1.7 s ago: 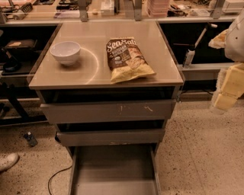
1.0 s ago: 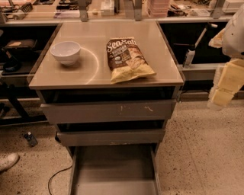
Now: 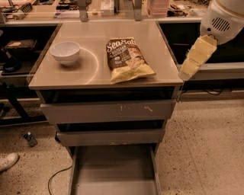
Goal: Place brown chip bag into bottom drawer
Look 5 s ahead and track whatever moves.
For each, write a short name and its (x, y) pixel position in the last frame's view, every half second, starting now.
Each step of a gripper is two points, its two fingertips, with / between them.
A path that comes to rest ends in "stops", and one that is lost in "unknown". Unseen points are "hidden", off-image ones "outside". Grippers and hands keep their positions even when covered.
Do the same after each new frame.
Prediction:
robot gripper: (183, 78)/(203, 39) (165, 76)/(189, 38) (150, 73)/(176, 38) (139, 70)/(167, 39) (134, 68)/(165, 42) (127, 63)/(162, 47) (121, 60)/(157, 48) (116, 58)/(152, 50) (111, 61)/(146, 54) (109, 62)/(145, 57) (112, 65)/(142, 59)

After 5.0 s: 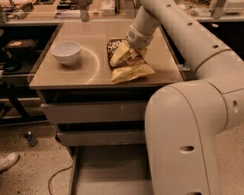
brown chip bag: (128, 61) (127, 61) (127, 60) (127, 60) (127, 59) (132, 56) (135, 59) (136, 64) (139, 69) (147, 105) (149, 122)
robot gripper: (112, 65)/(142, 59) (117, 65)/(138, 60) (119, 65)/(135, 60) (119, 65)/(134, 60) (119, 64)/(134, 59) (126, 59)/(139, 56) (128, 61)/(143, 58) (129, 66)/(146, 62) (132, 70)/(150, 67) (140, 106)/(158, 105) (143, 122)/(160, 122)

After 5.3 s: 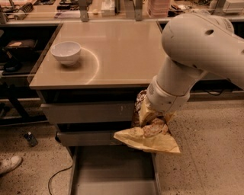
brown chip bag: (149, 126) (137, 147) (127, 155) (124, 158) (122, 162) (120, 166) (118, 171) (116, 176) (115, 178) stops
robot gripper: (142, 126)/(159, 126) (131, 147)/(148, 147) (121, 156)/(137, 156) (119, 159)/(134, 160) (118, 163)/(132, 164) (117, 166)/(130, 168) (115, 171)/(127, 173) (114, 176)/(126, 178) (113, 178)/(125, 180) (112, 178)/(124, 181) (111, 177)/(122, 180)

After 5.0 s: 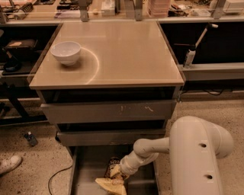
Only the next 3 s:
brown chip bag: (113, 178) (110, 177) (108, 177) (108, 177) (107, 178) (107, 180) (105, 183)
robot gripper: (111, 177)/(122, 180) (109, 176)/(120, 179) (107, 176)/(118, 179) (106, 176)/(117, 179) (106, 177)/(116, 180) (104, 175)/(119, 181) (98, 169)/(124, 182)

